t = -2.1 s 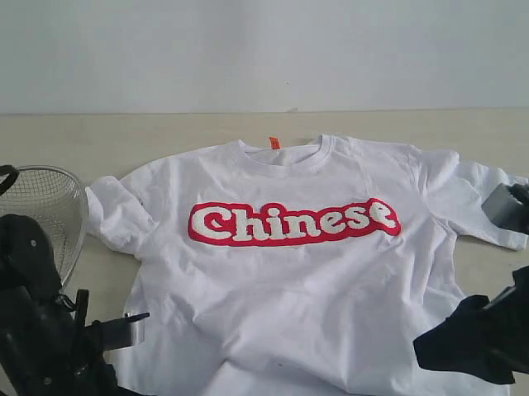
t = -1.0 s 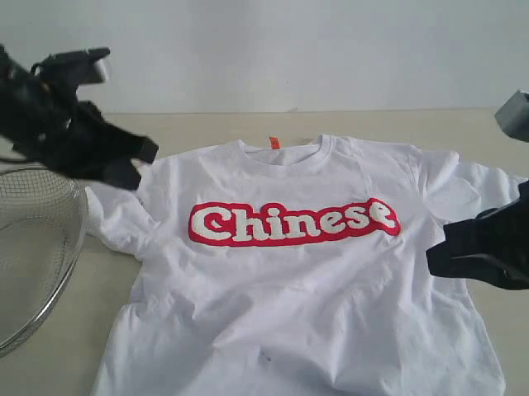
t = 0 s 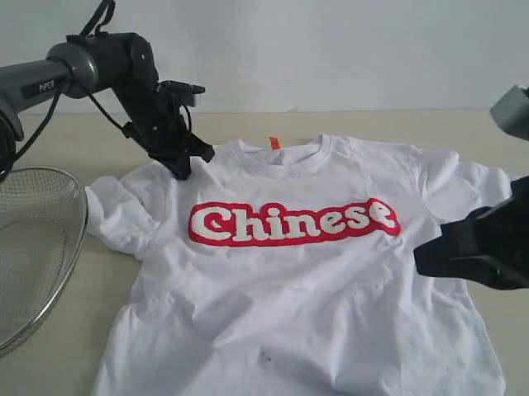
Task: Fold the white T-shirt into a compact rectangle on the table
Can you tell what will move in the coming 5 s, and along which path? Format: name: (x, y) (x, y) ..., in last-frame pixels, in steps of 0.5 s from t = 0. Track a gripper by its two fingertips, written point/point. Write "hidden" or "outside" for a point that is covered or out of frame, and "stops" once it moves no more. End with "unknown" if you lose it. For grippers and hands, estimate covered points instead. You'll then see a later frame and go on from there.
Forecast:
robot's left gripper: (185, 175)/(187, 176) (170, 163)/(172, 164) (155, 149)/(157, 150) (190, 90)/(193, 90) (197, 113)/(199, 112) (196, 116)/(198, 116) (197, 116)/(199, 115) (198, 114)/(200, 114) (294, 141)/(297, 141) (345, 363)/(348, 365) (360, 370)/(363, 372)
robot's right gripper: (415, 261)/(415, 261) (413, 261)/(413, 262) (414, 252)/(414, 252) (389, 136)/(389, 136) (401, 163)/(401, 163) (401, 181)/(401, 181) (409, 169)/(409, 169) (406, 153)/(406, 153) (465, 180)/(465, 180) (513, 321)/(513, 321) (495, 346)/outside

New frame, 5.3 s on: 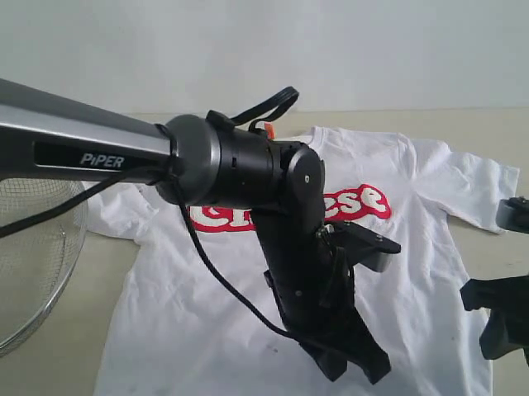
white T-shirt: (294, 262) (294, 262) (293, 261) (288, 260) (281, 259) stops
robot's left gripper: (340, 374)/(343, 376) (320, 345)/(322, 347) (320, 345)/(322, 347) (319, 345)/(322, 347) (316, 351)/(319, 353) (305, 354)/(308, 356) (305, 354)/(308, 356) (305, 354)/(308, 356) (306, 354)/(309, 356) (306, 355)/(308, 357) (304, 359)/(307, 361)
robot's right gripper: (480, 350)/(523, 359) (463, 369)/(503, 377) (474, 376)/(475, 376) (428, 329)/(428, 329) (369, 322)/(393, 327) (330, 341)/(367, 350) (433, 359)/(448, 358) outside outside outside outside

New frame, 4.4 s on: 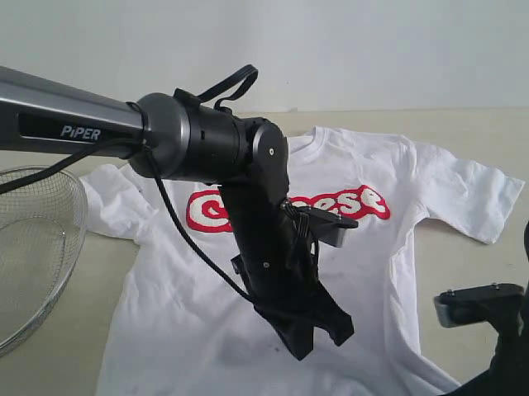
white T-shirt: (280, 259) (280, 259) (279, 259) (279, 259) (279, 259) (279, 259) (279, 259) (280, 259) (285, 261) (294, 263) (299, 264)
robot's right gripper: outside outside outside (405, 354)/(436, 344) (371, 317)/(395, 311) (356, 307)/(380, 302) (355, 300)/(379, 297) (368, 317)/(371, 316) (458, 334)/(458, 334) (501, 334)/(505, 333) (519, 327)/outside

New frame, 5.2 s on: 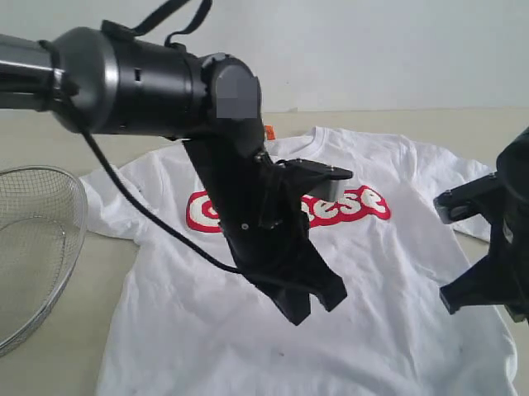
robot's left gripper: (302, 319)/(305, 321) (213, 290)/(216, 291) (203, 277)/(206, 278) (206, 267)/(209, 269) stops
robot's right gripper: (512, 311)/(520, 309) (449, 250)/(456, 249) (462, 187)/(491, 196) (471, 212)/(504, 219) (475, 207)/(508, 214) (475, 207)/(508, 214) (479, 217)/(500, 221) (483, 211)/(484, 211) (484, 190)/(484, 190) (435, 175)/(435, 175) (389, 173)/(389, 173)

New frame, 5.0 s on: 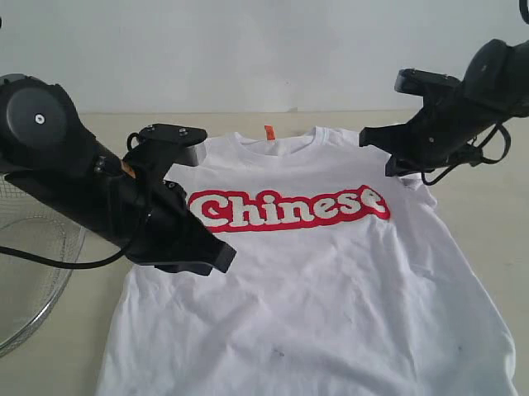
robot's right gripper: (389, 173)/(389, 173) (375, 179)/(376, 179) (368, 188)/(368, 188) (339, 197)/(376, 200) (387, 141)/(388, 141) (388, 159)/(388, 159) (382, 168)/(382, 168) (394, 169)/(394, 169) (376, 166)/(376, 166) (345, 172)/(345, 172) (365, 155)/(366, 155)

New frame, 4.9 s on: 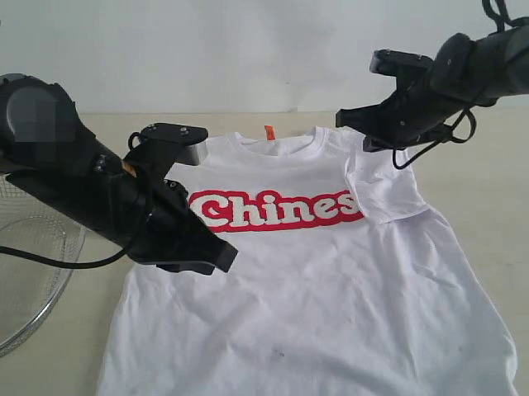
robot's left gripper: (211, 267)/(214, 268) (212, 263)/(215, 264) (212, 263)/(215, 264) (214, 262)/(217, 263) (214, 262)/(217, 263) (214, 261)/(217, 262) (216, 262)/(219, 263) (190, 215)/(193, 215) (82, 121)/(85, 120) (74, 135)/(101, 137) (76, 158)/(102, 161)
robot's right gripper: (366, 148)/(366, 148) (339, 170)/(339, 170) (363, 152)/(363, 152) (393, 171)/(393, 171) (415, 174)/(415, 174) (413, 183)/(413, 183) (424, 213)/(424, 213) (429, 163)/(429, 163) (420, 222)/(420, 222) (374, 249)/(374, 249) (376, 241)/(376, 241)

